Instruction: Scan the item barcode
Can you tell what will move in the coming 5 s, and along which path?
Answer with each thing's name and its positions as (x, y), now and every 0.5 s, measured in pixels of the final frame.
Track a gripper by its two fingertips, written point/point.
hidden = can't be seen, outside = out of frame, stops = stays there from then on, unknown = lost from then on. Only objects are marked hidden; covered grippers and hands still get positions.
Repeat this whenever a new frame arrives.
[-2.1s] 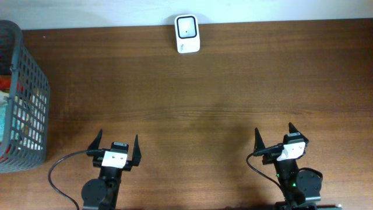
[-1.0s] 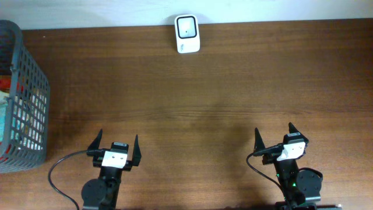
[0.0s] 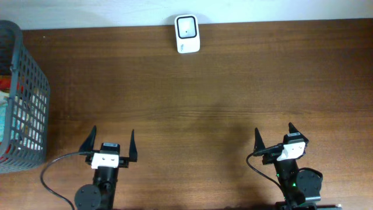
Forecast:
teal wipes pouch: (4, 121) (4, 121) (4, 121) hidden (4, 121) (4, 121) hidden (152, 98) (166, 110) (174, 118) (174, 118)
robot's left gripper: (98, 126)/(132, 130) (104, 66)/(140, 77) (116, 54)/(149, 65) (13, 30)/(55, 19) outside (1, 119)/(12, 114) outside (155, 92)/(159, 92) (160, 102)/(186, 100) outside (4, 117)/(24, 96)

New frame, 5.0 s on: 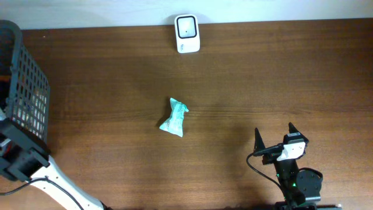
cream snack bag with blue stripe: (5, 112) (61, 112) (118, 112) (140, 112) stops
orange spaghetti pack: (7, 119) (7, 119) (7, 119) hidden (7, 119) (7, 119) hidden (125, 76) (152, 91) (196, 116) (208, 123)
robot's left gripper: (4, 117)/(24, 96) outside (129, 91)/(129, 91) (122, 51)/(155, 54) outside outside/(21, 98) outside/(5, 97) (40, 33)/(49, 31) (194, 88)/(200, 87) (169, 34)/(201, 37) outside

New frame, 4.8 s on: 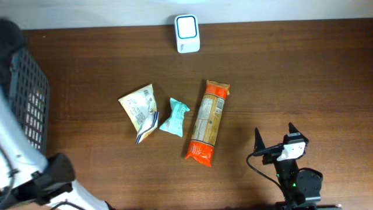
white tube with gold cap: (33, 120) (33, 120) (31, 119) (26, 114) (136, 71) (188, 117) stops
robot's left gripper: outside/(19, 35) outside/(9, 98) (8, 102)/(31, 95) (28, 100)/(29, 99) (138, 49)/(139, 50) (196, 101)/(197, 102) (116, 34)/(151, 38) outside outside/(1, 116) outside (165, 84)/(165, 84)

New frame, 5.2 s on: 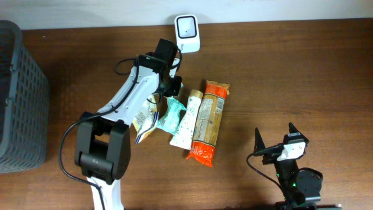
orange spaghetti pack: (209, 123) (209, 123) (209, 123) (209, 123) (209, 123) (209, 123) (215, 121) (254, 108) (234, 112) (222, 98) (230, 71)
small teal tissue pack: (174, 86) (161, 90) stops
robot's left gripper: (172, 92)/(172, 92) (124, 57)/(153, 55) (34, 49)/(72, 46) stops
robot's right gripper: (257, 129)/(288, 124) (257, 129)/(288, 124) (257, 129)/(288, 124) (254, 130)/(284, 124) (236, 119)/(259, 108) (212, 124)/(228, 129) (210, 129)/(214, 131) (254, 117)/(254, 117) (224, 121)/(243, 119) (234, 125)/(235, 125) (219, 103)/(220, 103)

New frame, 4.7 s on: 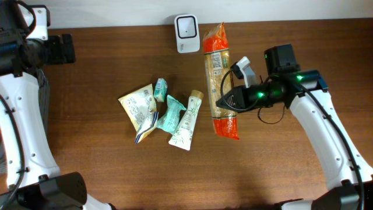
orange spaghetti pack: (221, 82) (238, 61) (216, 19) (207, 33) (243, 48) (284, 80) (300, 102) stops
white tube with gold cap: (186, 120) (186, 120) (186, 120) (186, 120) (186, 120) (186, 120) (186, 120) (186, 120) (186, 120) (197, 120) (211, 119)
robot's right gripper: (219, 104)/(220, 104) (232, 95)/(234, 95) (220, 36)/(221, 35) (215, 34)/(216, 34) (234, 57)/(235, 56) (305, 114)/(306, 113) (251, 83)/(266, 84) (227, 88)/(244, 87) (201, 95)/(219, 96) (207, 118)/(208, 118) (207, 119)/(207, 119)

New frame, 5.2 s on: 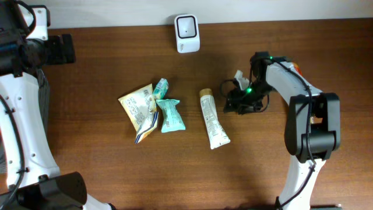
teal wipes pouch: (171, 116) (171, 116) (171, 116) (171, 116) (171, 116) (171, 116) (171, 116) (171, 116) (171, 116) (190, 114) (195, 113)
white tube with gold cap: (213, 119) (213, 119) (217, 90) hidden (200, 28) (218, 45) (268, 96) (280, 106) stops
robot's right gripper: (224, 112)/(236, 113) (210, 124)/(219, 123) (216, 99)/(216, 99) (203, 20)/(203, 20) (206, 30)/(206, 30) (204, 43)/(204, 43) (275, 109)/(277, 108) (187, 90)/(199, 86) (168, 111)/(168, 111) (188, 111)/(190, 110) (179, 106)/(184, 103)

